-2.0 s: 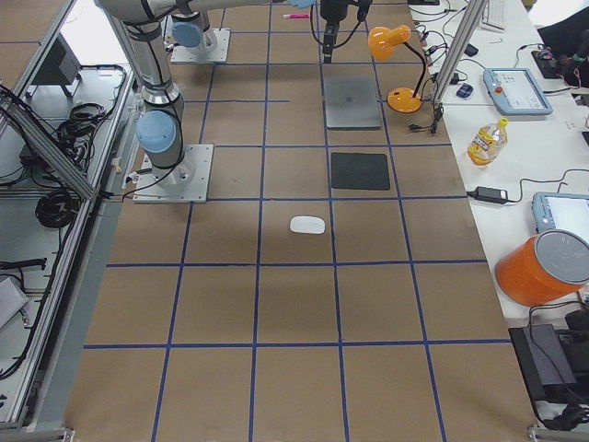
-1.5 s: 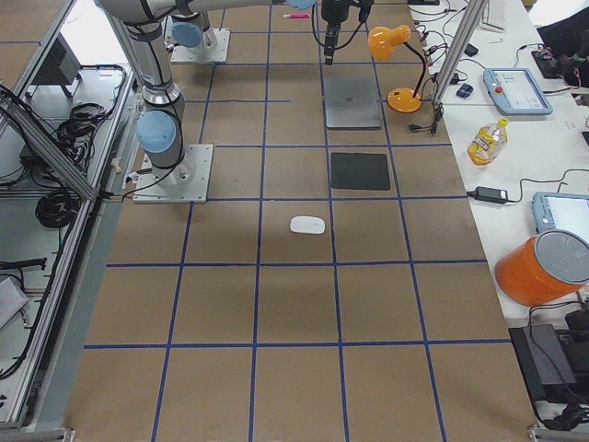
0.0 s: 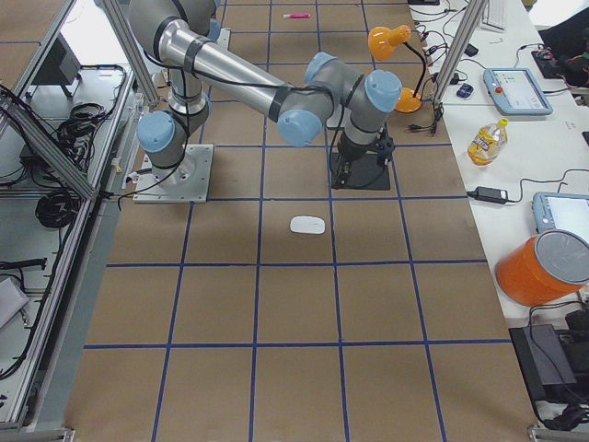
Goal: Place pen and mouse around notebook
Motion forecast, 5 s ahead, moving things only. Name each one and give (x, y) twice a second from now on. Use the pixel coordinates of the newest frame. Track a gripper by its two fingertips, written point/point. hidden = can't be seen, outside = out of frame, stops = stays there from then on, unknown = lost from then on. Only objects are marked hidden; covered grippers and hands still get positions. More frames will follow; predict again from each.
white computer mouse: (307, 225) (307, 225) (307, 225) (307, 225) (307, 225) (309, 224) (327, 197) (347, 168) (353, 166) (360, 163) (360, 164)
pink pen: (296, 16) (296, 16) (296, 16) (296, 16) (296, 15) (295, 14) (296, 15) (297, 24) (296, 46) (295, 68) hidden
left gripper: outside outside outside (298, 20)/(298, 14) (298, 19)/(298, 13) (297, 17)/(297, 12) (298, 18)/(296, 13) (299, 27)/(296, 22) (299, 48)/(293, 45) (298, 69)/(291, 68) (299, 81)/(291, 80)
right gripper: (338, 188)/(338, 178) (323, 220)/(323, 209) (314, 230)/(314, 216) (305, 238)/(306, 221) (306, 236)/(307, 220) (308, 234)/(309, 218) (327, 207)/(327, 192) (347, 177)/(347, 162) (353, 174)/(353, 160) (360, 171)/(359, 157) (359, 168)/(358, 154)

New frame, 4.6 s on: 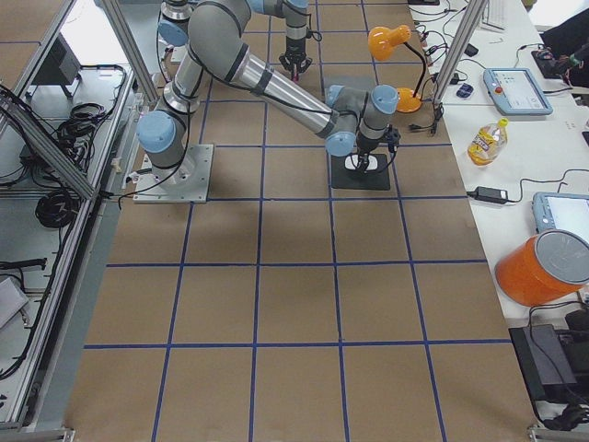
pink pen: (294, 72) hidden hidden hidden hidden (291, 97) stops
left gripper: (298, 73)/(291, 72) (299, 83)/(291, 82) (300, 89)/(291, 88) (302, 89)/(290, 88) (304, 89)/(289, 87) (306, 89)/(288, 87) outside outside outside outside outside
right gripper: (361, 170)/(360, 157) (359, 168)/(358, 153) (353, 154)/(352, 140) (341, 123)/(340, 112) (328, 93)/(328, 83) (322, 74)/(322, 66) stops

